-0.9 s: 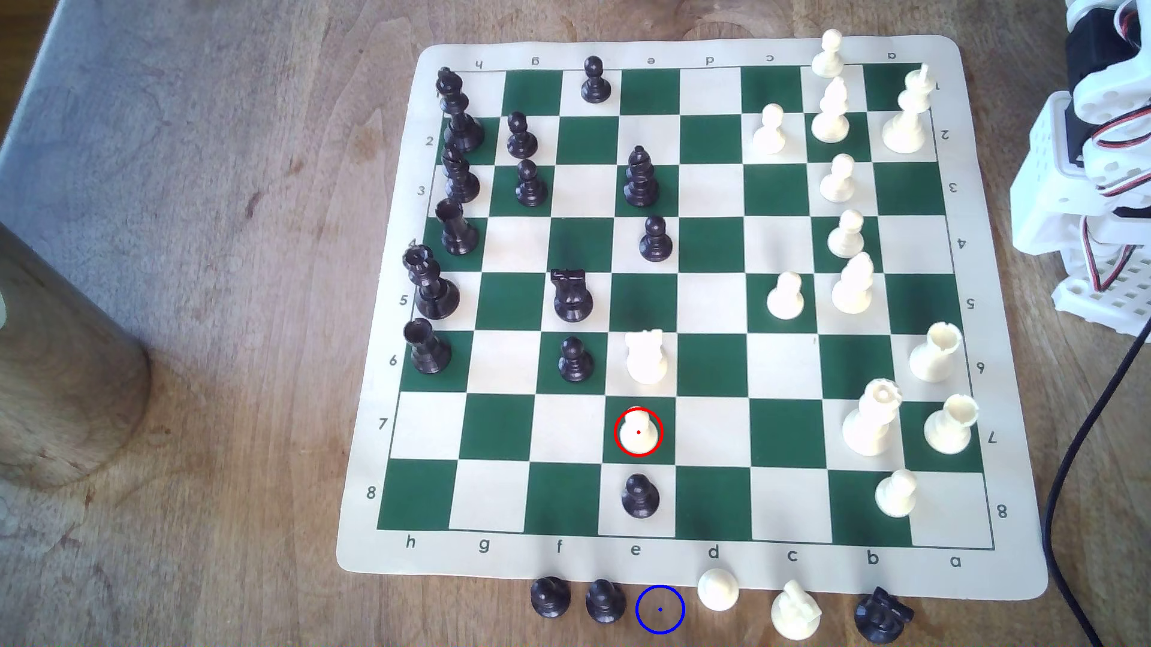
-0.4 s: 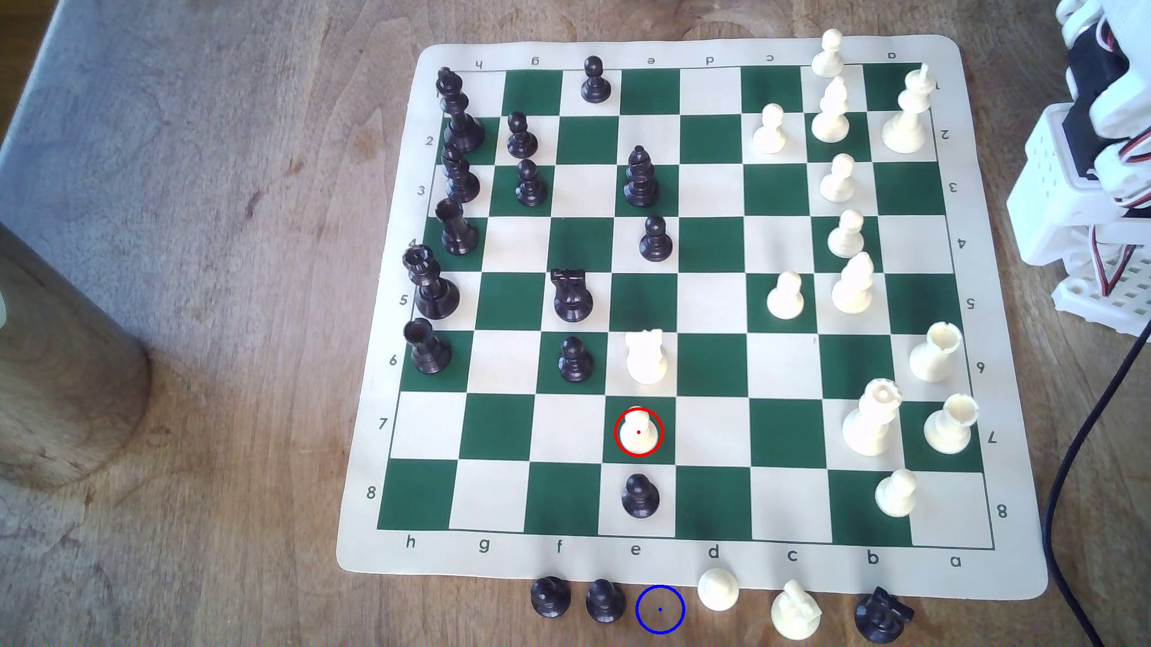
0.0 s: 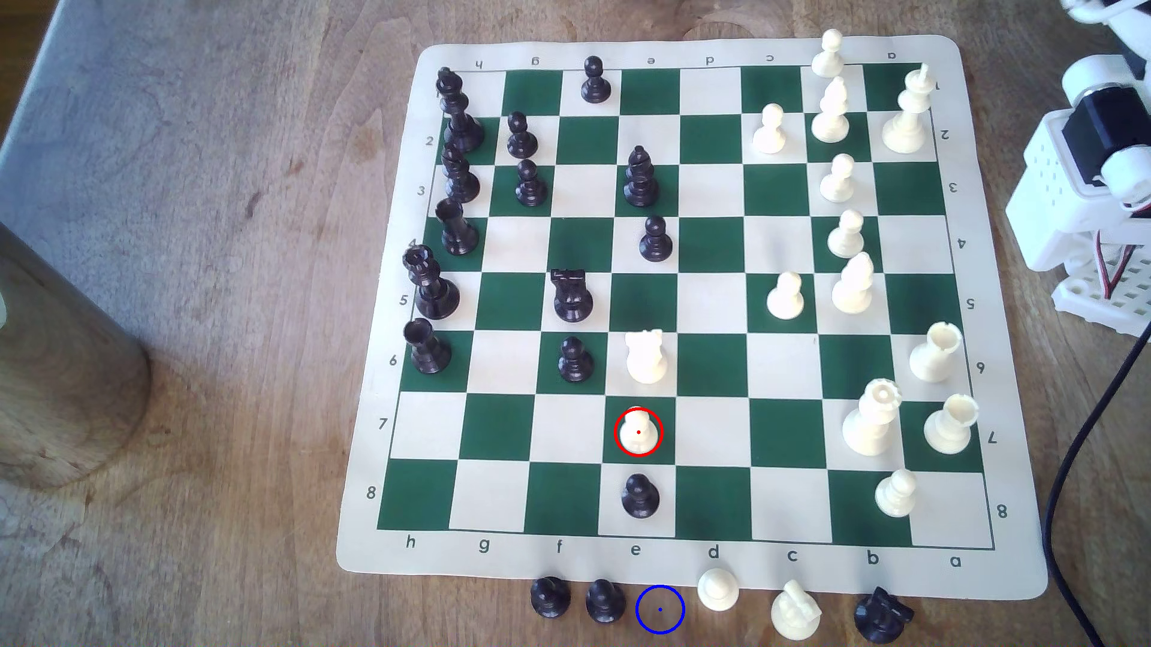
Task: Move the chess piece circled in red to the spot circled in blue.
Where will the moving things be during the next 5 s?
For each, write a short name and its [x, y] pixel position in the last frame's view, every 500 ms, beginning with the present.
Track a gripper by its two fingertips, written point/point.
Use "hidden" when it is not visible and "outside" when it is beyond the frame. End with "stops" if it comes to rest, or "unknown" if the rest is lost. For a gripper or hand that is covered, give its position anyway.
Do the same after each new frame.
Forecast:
white pawn: [638, 430] [638, 430] [638, 430] [638, 430] [638, 430] [638, 430] [638, 430] [638, 430] [638, 430] [624, 443] [657, 583]
gripper: outside [757, 170]/[758, 172] [731, 299]/[742, 319] [697, 338]/[703, 372] [648, 366]/[648, 401] [631, 397]/[630, 431] [637, 407]/[636, 438] [620, 415]/[619, 440] [620, 412]/[620, 422] [602, 409]/[601, 421] [631, 562]/[634, 576]

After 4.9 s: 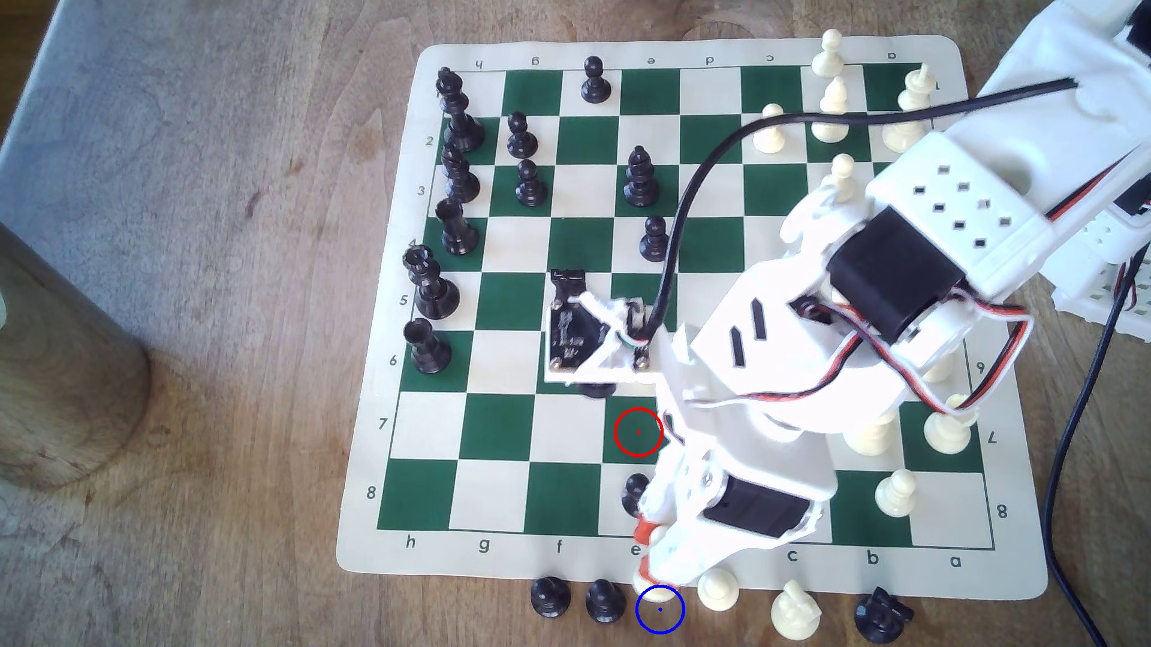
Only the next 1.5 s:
white pawn: [653, 577] [673, 606] [665, 606] [660, 606]
gripper: [636, 554]/[639, 568] [652, 593]/[657, 606] [649, 594]/[653, 606] [633, 593]/[637, 605]

